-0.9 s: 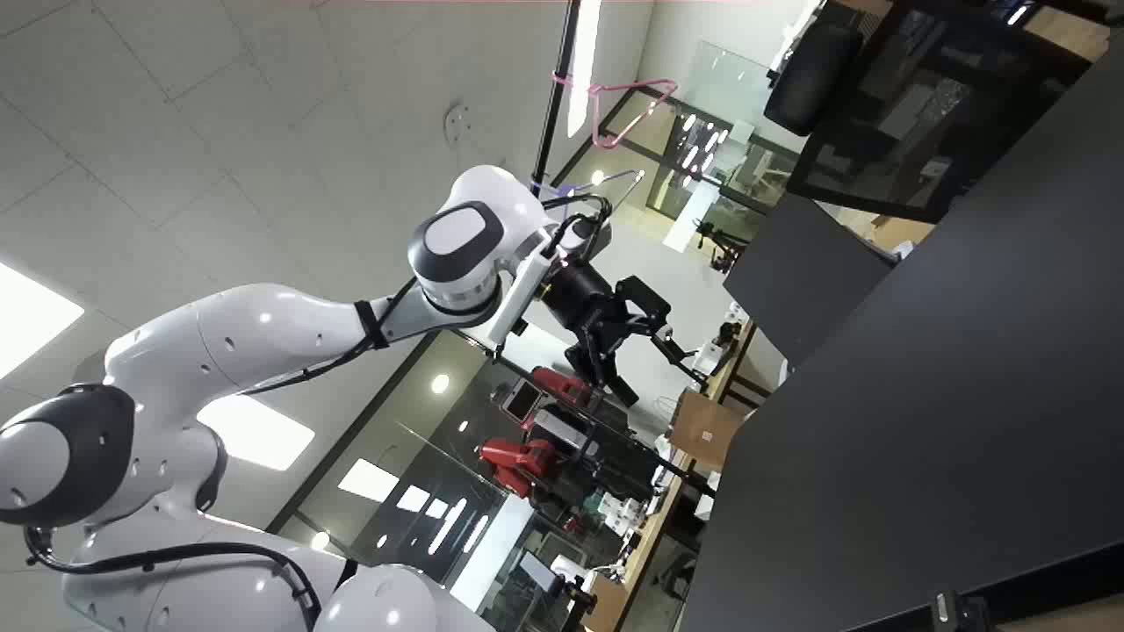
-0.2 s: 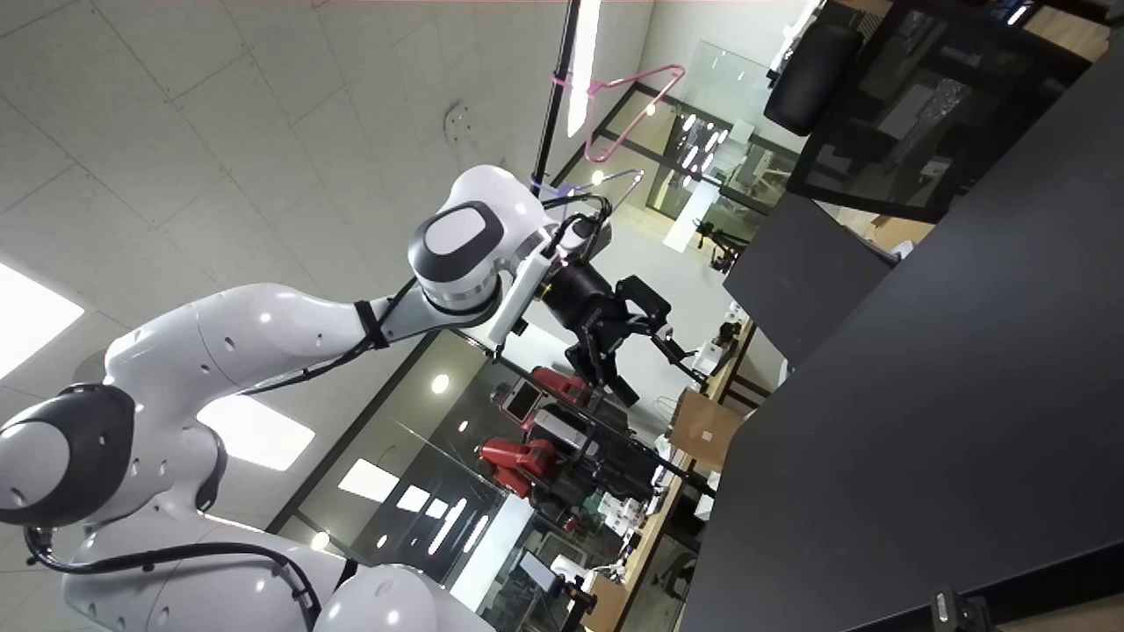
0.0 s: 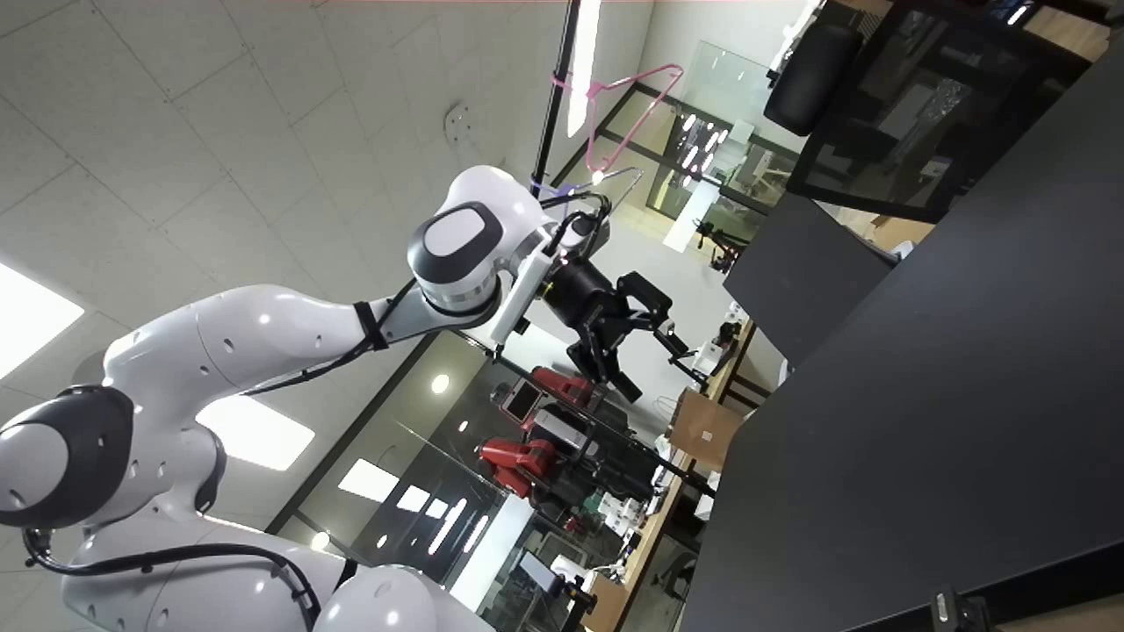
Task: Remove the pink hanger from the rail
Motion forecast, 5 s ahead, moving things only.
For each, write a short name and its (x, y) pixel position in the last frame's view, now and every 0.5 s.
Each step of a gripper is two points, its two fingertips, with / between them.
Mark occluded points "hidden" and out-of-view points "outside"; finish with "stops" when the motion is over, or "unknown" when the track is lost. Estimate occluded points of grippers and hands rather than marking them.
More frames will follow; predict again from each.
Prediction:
gripper: (683, 353)/(640, 396) (645, 307)/(614, 359) (619, 306)/(591, 358) (616, 278)/(593, 333) (602, 198)/(588, 254) (577, 141)/(567, 193) (575, 96)/(567, 143) (583, 57)/(579, 100) (601, 87)/(599, 105) (598, 96)/(598, 100) (592, 101)/(592, 105)

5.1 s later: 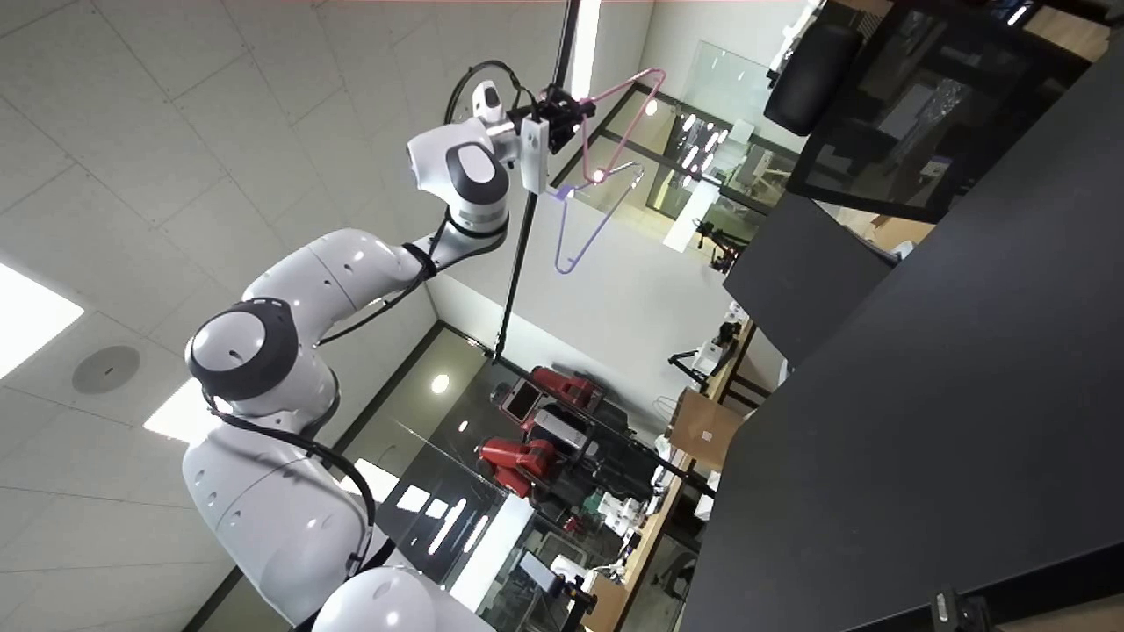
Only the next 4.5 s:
pink hanger: (609, 118) (601, 131) (591, 124) (598, 131) (645, 159) (746, 196) (746, 211) (778, 184) (854, 203) (934, 226)
gripper: (591, 105)/(591, 109) (584, 117)/(583, 121) (574, 110)/(574, 114) (578, 116)/(577, 120) (617, 143)/(617, 147) (733, 167)/(732, 171) (729, 183)/(728, 187) (748, 164)/(747, 168) (817, 161)/(816, 165) (888, 211)/(887, 215)

